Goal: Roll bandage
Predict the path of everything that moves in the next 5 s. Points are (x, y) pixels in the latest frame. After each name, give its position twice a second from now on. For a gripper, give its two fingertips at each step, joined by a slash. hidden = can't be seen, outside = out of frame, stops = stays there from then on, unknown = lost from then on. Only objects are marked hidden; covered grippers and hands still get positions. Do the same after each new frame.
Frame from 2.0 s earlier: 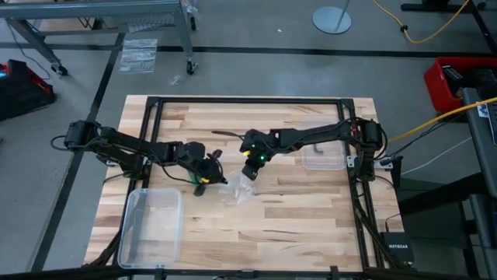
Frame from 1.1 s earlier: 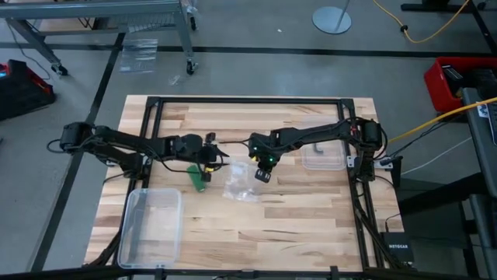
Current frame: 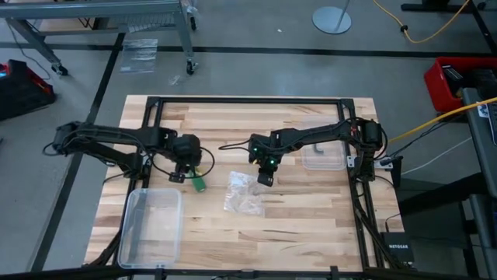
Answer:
green bandage roll: (197, 179) (197, 179) (199, 181) (203, 182) (208, 183) (212, 184) (218, 184) (220, 185) (221, 185) (221, 182) (222, 177)
clear plastic bag: (245, 194) (245, 201) (247, 207) (248, 209) (249, 209) (249, 209) (249, 209) (249, 209) (249, 209) (250, 209) (251, 205)
robot's left gripper: (195, 160)/(193, 168) (195, 165)/(189, 173) (198, 167)/(191, 174) (203, 172)/(196, 178) (204, 166)/(197, 172) (207, 166)/(199, 171) (216, 172)/(208, 175) (223, 178)/(215, 180) (225, 179)/(217, 181) (223, 175)/(220, 176) (222, 170)/(219, 173)
robot's right gripper: (261, 181)/(261, 181) (262, 188)/(262, 188) (263, 194)/(263, 194) stops

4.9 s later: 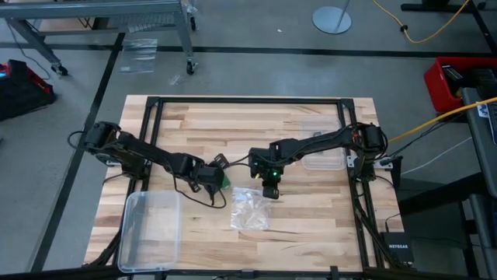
green bandage roll: (221, 178) (226, 170) (232, 161) (238, 153) (239, 151) (239, 151) (239, 154) (240, 157) (239, 151) stops
clear plastic bag: (251, 209) (251, 190) (250, 181) (250, 173) (250, 166) (250, 159) (247, 154) (243, 152) (248, 154) (249, 156) (252, 160)
robot's left gripper: (221, 171)/(218, 173) (224, 166)/(223, 170) (226, 161)/(227, 166) (241, 149)/(242, 153) (244, 150)/(245, 153) (244, 152)/(245, 156) (241, 161)/(242, 165) (240, 158)/(242, 162) (240, 154)/(242, 157) (243, 153)/(245, 156) (246, 152)/(247, 155)
robot's right gripper: (265, 194)/(265, 194) (266, 175)/(266, 175) (276, 162)/(276, 162) (266, 163)/(266, 163) (258, 162)/(258, 162) (254, 158)/(254, 158) (252, 155)/(252, 155) (250, 162)/(250, 162) (249, 171)/(249, 171) stops

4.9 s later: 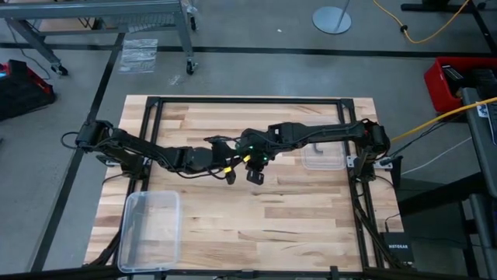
clear plastic bag: (252, 161) (252, 157) (256, 151) (253, 149) (251, 146) hidden hidden hidden hidden hidden hidden
robot's left gripper: (245, 153)/(247, 157) (245, 150)/(246, 154) (241, 151)/(242, 155) (240, 151)/(241, 154) (240, 154)/(241, 158) (243, 157)/(244, 161) (247, 159)/(248, 163) (250, 156)/(251, 159) (251, 149)/(252, 153) (253, 145)/(254, 148) (254, 149)/(255, 152)
robot's right gripper: (247, 168)/(247, 168) (255, 169)/(255, 169) (265, 162)/(265, 162) (261, 149)/(261, 149) (250, 151)/(250, 151) (246, 156)/(246, 156) (238, 162)/(238, 162) (238, 164)/(238, 162) (234, 162)/(235, 157) (235, 166)/(236, 161) (243, 169)/(244, 165)

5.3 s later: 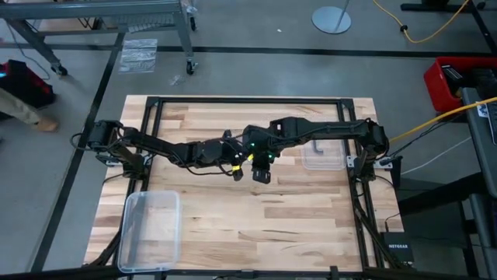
green bandage roll: hidden hidden hidden hidden hidden hidden hidden (259, 135) (257, 132) (252, 126) (247, 119)
clear plastic bag: hidden hidden (255, 144) (255, 144) (254, 144) (254, 141) (253, 135) (253, 130) (251, 125) (248, 120) (245, 115)
robot's left gripper: (254, 150)/(255, 153) (256, 152)/(257, 156) (257, 157)/(258, 161) (257, 157)/(258, 161) (257, 157)/(257, 161) (257, 154)/(257, 158) (258, 148)/(259, 152) (257, 141)/(258, 146) (258, 138)/(259, 142) (255, 130)/(256, 134) (249, 120)/(251, 124)
robot's right gripper: (253, 171)/(253, 166) (257, 163)/(258, 158) (261, 164)/(262, 158) (262, 164)/(263, 159) (261, 165)/(262, 160) (260, 169)/(263, 156) (261, 166)/(265, 154) (261, 156)/(266, 143) (263, 156)/(268, 143) (257, 157)/(261, 144) (245, 153)/(249, 140)

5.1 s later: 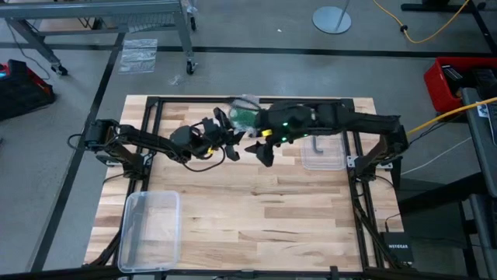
green bandage roll: (246, 118) (246, 116) (245, 114) (245, 121) (230, 113) (215, 117) (199, 125) (198, 142) (206, 156) (217, 166) (228, 175)
clear plastic bag: (245, 114) (245, 111) (246, 108) (248, 117) (234, 110) (217, 115) (201, 124) (199, 141) (206, 155) (217, 165) (227, 174)
robot's left gripper: (248, 118)/(249, 122) (244, 111)/(245, 116) (248, 115)/(249, 119) (255, 131)/(256, 135) (234, 116)/(236, 120) (205, 109)/(208, 112) (194, 127)/(196, 130) (196, 146)/(197, 148) (202, 164)/(204, 166) (220, 176)/(221, 178) (226, 179)/(226, 181)
robot's right gripper: (245, 150)/(250, 137) (254, 135)/(257, 122) (266, 130)/(268, 116) (292, 116)/(297, 102) (295, 134)/(302, 123) (295, 159)/(298, 148) (285, 176)/(288, 165) (270, 178)/(273, 167) (259, 159)/(263, 149) (250, 162)/(253, 151) (246, 166)/(247, 154)

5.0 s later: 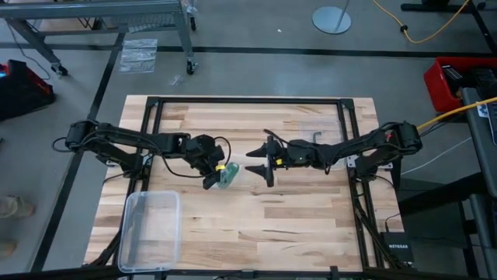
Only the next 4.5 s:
robot's left gripper: (226, 179)/(226, 181) (226, 179)/(226, 182) (227, 178)/(227, 181) (230, 177)/(230, 180) (231, 176)/(231, 179) (227, 178)/(227, 181) (228, 178)/(228, 181) (229, 178)/(229, 181) (229, 178)/(229, 181) (231, 168)/(231, 175)
robot's right gripper: (245, 166)/(247, 154) (237, 170)/(238, 157) (236, 175)/(235, 161) (234, 178)/(233, 164) (232, 177)/(231, 163) (229, 175)/(228, 161) (228, 178)/(226, 164) (228, 176)/(227, 167) (227, 172)/(227, 171) (228, 172)/(228, 172)

